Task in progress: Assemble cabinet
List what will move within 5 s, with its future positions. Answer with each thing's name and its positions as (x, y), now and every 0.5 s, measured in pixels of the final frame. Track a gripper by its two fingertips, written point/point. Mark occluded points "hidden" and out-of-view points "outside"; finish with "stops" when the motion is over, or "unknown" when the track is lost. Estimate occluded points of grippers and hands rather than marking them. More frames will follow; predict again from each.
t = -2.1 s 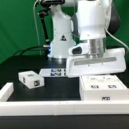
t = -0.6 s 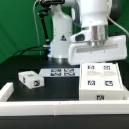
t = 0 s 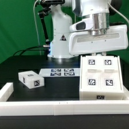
white cabinet body with doors: (101, 80) (101, 79) (101, 79) (101, 78) (101, 79) (103, 81) (104, 82) stops
gripper: (99, 65)/(99, 65) (96, 62)/(96, 62) (96, 61)/(97, 61) (93, 58)/(94, 58) (96, 57)/(96, 57) (95, 54)/(95, 54) (97, 51)/(97, 51) (88, 56)/(101, 54) (54, 65)/(75, 61) (43, 66)/(63, 62) (38, 68)/(57, 64)

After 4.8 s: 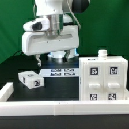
white rectangular cabinet top block: (31, 79) (31, 79) (31, 79) (30, 79) (30, 80) (31, 80) (32, 79) (38, 70) (55, 54) (74, 45) (85, 42)
gripper: (42, 66)/(63, 62) (31, 71)/(49, 66) (25, 76)/(43, 71) (22, 77)/(40, 73) (19, 78)/(38, 73) (20, 81)/(39, 76) (24, 82)/(37, 78) (28, 75)/(41, 71) (43, 56)/(57, 53) (67, 45)/(82, 43) (71, 45)/(86, 42)

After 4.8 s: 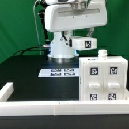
white rectangular cabinet top block: (82, 43) (89, 41) (96, 39) (101, 40) (102, 44) (104, 47) (104, 51) stops
gripper: (71, 45)/(86, 42) (73, 43)/(89, 40) (85, 41)/(102, 38) (91, 42)/(107, 39) (93, 46)/(109, 43) (94, 50)/(110, 46) (94, 57)/(110, 52) (94, 57)/(110, 53) (94, 57)/(111, 53) (93, 56)/(113, 53) (95, 56)/(116, 54)

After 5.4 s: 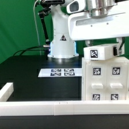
gripper: (97, 55)/(115, 55) (101, 54)/(112, 56) (103, 54)/(109, 57) (106, 53)/(107, 57) (109, 46)/(113, 50) (110, 42)/(116, 43) (104, 43)/(126, 39) (102, 45)/outside (101, 44)/outside (103, 45)/(125, 36) (103, 47)/(117, 40)

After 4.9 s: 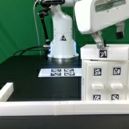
white rectangular cabinet top block: (105, 52) (106, 52) (106, 53) (106, 53) (105, 53) (105, 53) (107, 53) (105, 53) (107, 52) (109, 51) (108, 52)
gripper: (103, 47)/(119, 39) (103, 48)/(109, 41) (101, 51)/(108, 43) (99, 56)/(108, 48) (99, 55)/(107, 49) (95, 55)/(109, 49) (95, 54)/(116, 50) (96, 54)/(117, 50) (98, 54)/(117, 51) (106, 52)/(118, 50) (111, 51)/(114, 52)

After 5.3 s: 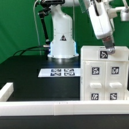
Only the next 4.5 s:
gripper: (112, 50)/(112, 53) (111, 44)/(113, 45) (111, 42)/(115, 41) (105, 42)/(126, 38) (102, 42)/outside (100, 43)/outside (102, 43)/(123, 36) (104, 44)/(115, 37) (105, 46)/(109, 40) (102, 54)/(107, 46)

